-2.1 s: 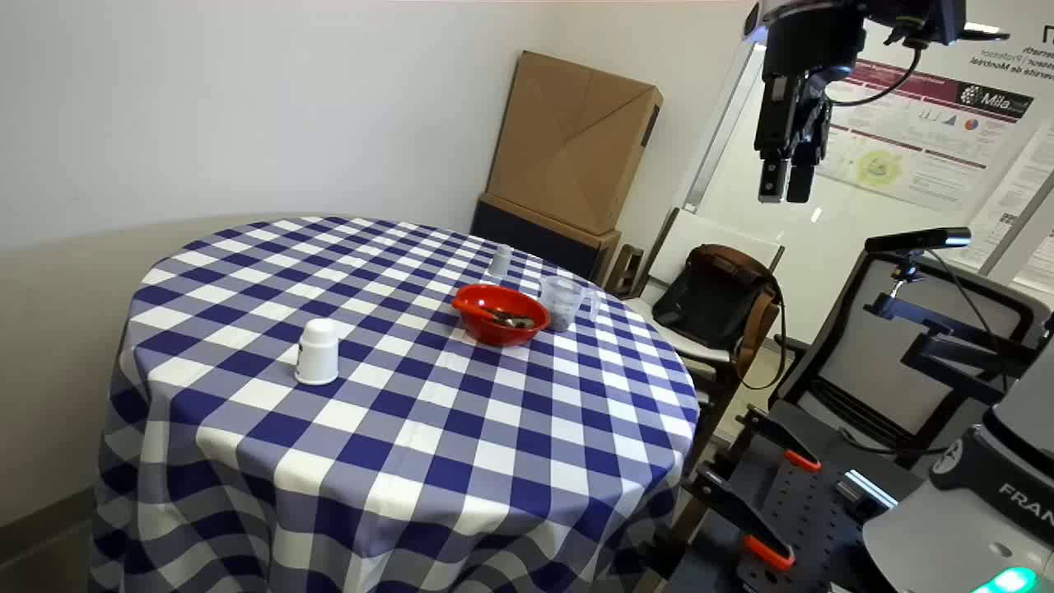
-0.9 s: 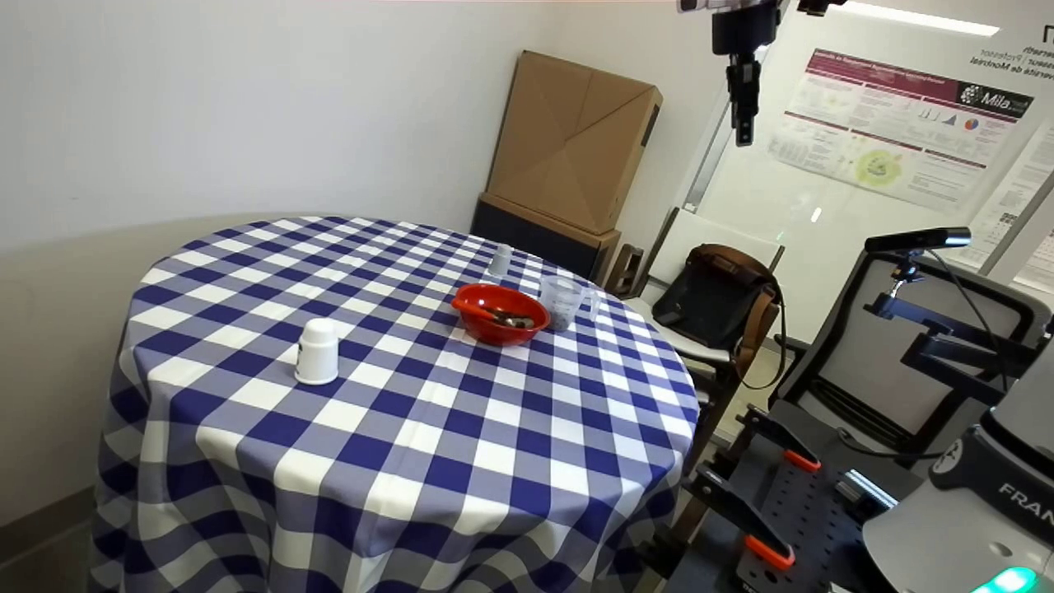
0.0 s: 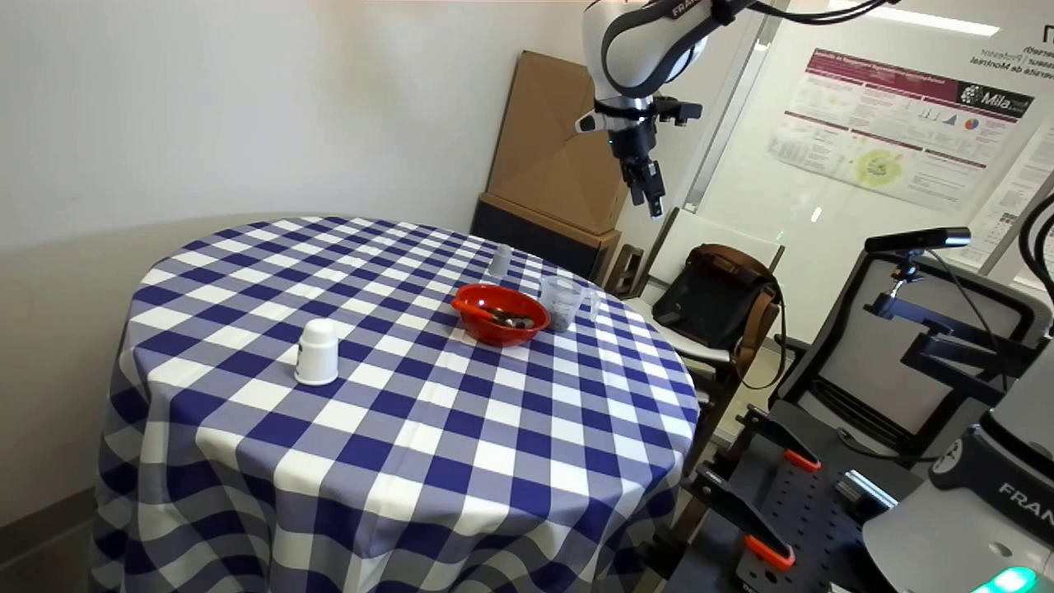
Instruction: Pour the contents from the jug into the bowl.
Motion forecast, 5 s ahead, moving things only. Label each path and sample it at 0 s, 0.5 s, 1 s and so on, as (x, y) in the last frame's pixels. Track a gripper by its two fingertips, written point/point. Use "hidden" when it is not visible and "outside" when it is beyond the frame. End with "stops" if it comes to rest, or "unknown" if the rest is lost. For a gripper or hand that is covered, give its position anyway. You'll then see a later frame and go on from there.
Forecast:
gripper: (640, 204)/(657, 217) (627, 234)/(642, 244) (616, 254)/(631, 263) (610, 268)/(624, 278) (599, 272)/(612, 283) (594, 273)/(606, 283) (594, 273)/(605, 284) (590, 276)/(601, 288) (594, 287)/(601, 296) (595, 295)/(600, 301) (592, 290)/(595, 294)

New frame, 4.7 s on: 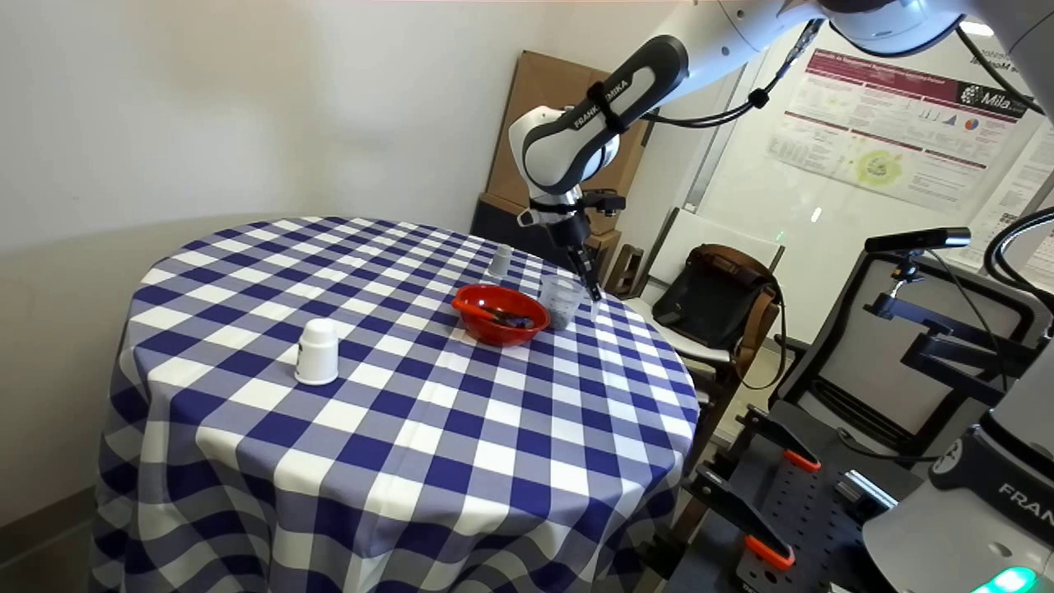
clear plastic measuring jug: (563, 301) (555, 279) (546, 236) (534, 232) hidden hidden hidden hidden (530, 203) (532, 194) (531, 188)
gripper: (596, 296)/(599, 300) (589, 280)/(593, 284) (578, 221)/(583, 227) (557, 201)/(566, 207) (544, 194)/(554, 202) (548, 182)/(559, 191) (547, 186)/(559, 194) (539, 184)/(552, 191) (536, 177)/(550, 185) (539, 169)/(552, 176) (542, 161)/(556, 169)

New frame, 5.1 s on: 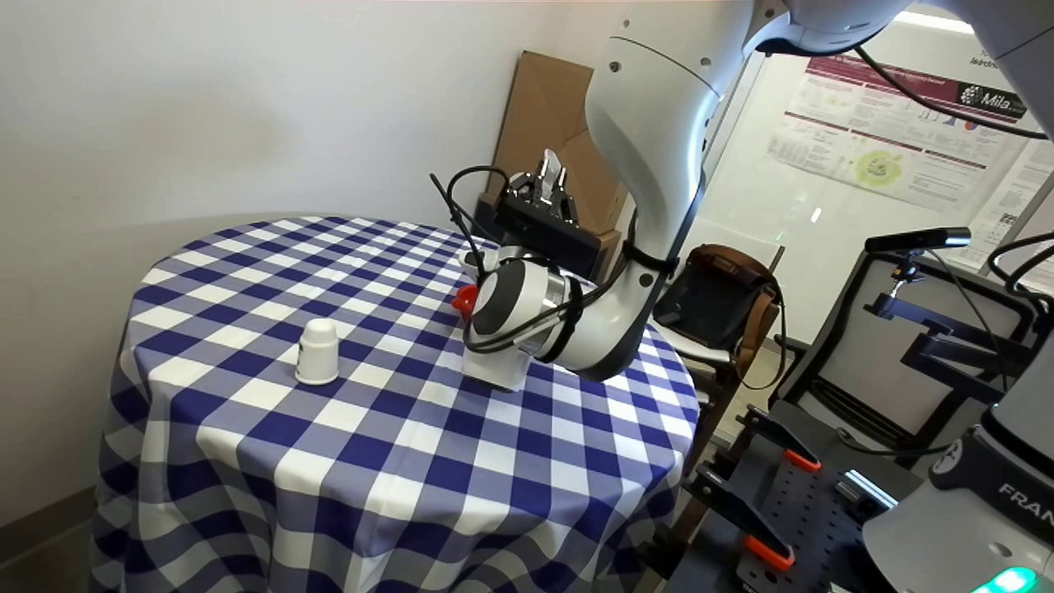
clear plastic measuring jug: (530, 186) (528, 179) (526, 171) (526, 167) (528, 167) (529, 168) (531, 168) (537, 171) (544, 178) (554, 185) (566, 195)
gripper: (543, 160)/(556, 168) (543, 147)/(556, 155) (539, 141)/(553, 149) (540, 140)/(553, 148) (544, 141)/(558, 149) (543, 142)/(556, 150) (546, 142)/(559, 150) (549, 145)/(562, 153) (559, 148)/(571, 158) (575, 159)/(585, 169) (587, 160)/(595, 169)

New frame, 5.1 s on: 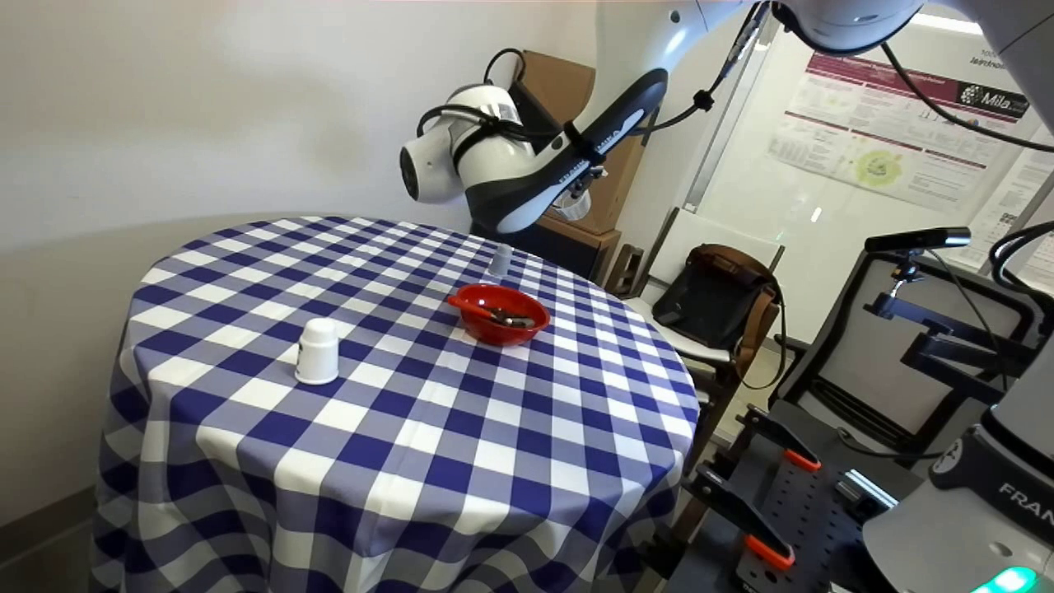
clear plastic measuring jug: (570, 198) (579, 210) (571, 244) (562, 270) (571, 286) (580, 283) (575, 289) (574, 294) stops
gripper: (591, 159)/(599, 168) (607, 179)/(613, 186) (601, 219)/(607, 223) (590, 255)/(597, 258) (600, 277)/(607, 278) (610, 271)/(616, 273) (606, 279)/(610, 283) (606, 288)/(610, 293) (597, 268)/(609, 277) (623, 206)/(628, 205) (618, 181)/(600, 180)

